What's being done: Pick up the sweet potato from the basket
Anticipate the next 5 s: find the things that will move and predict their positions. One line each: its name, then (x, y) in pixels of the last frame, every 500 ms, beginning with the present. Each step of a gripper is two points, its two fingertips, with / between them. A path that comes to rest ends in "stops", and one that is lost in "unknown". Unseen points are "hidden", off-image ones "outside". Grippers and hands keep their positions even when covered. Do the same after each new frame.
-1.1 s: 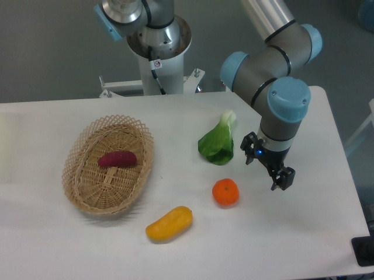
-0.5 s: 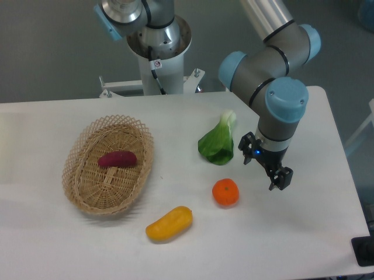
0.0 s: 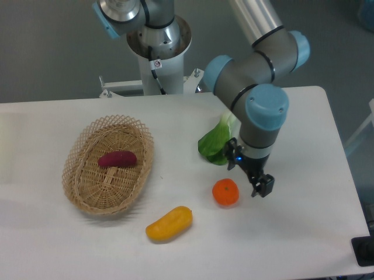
purple sweet potato: (117, 159) (117, 159) (117, 159) (117, 159) (117, 159) (118, 160) (119, 162) (119, 165) (128, 170) (159, 177) (200, 179)
gripper: (256, 193)/(233, 168) (220, 204)/(198, 179) (179, 188)/(161, 163) (131, 179)/(118, 153) (122, 170)/(111, 145) (122, 172)/(109, 147) (118, 168)/(113, 158) (115, 167)/(113, 164) (123, 172)/(120, 169) (157, 183)/(154, 180) (197, 186)/(193, 184)

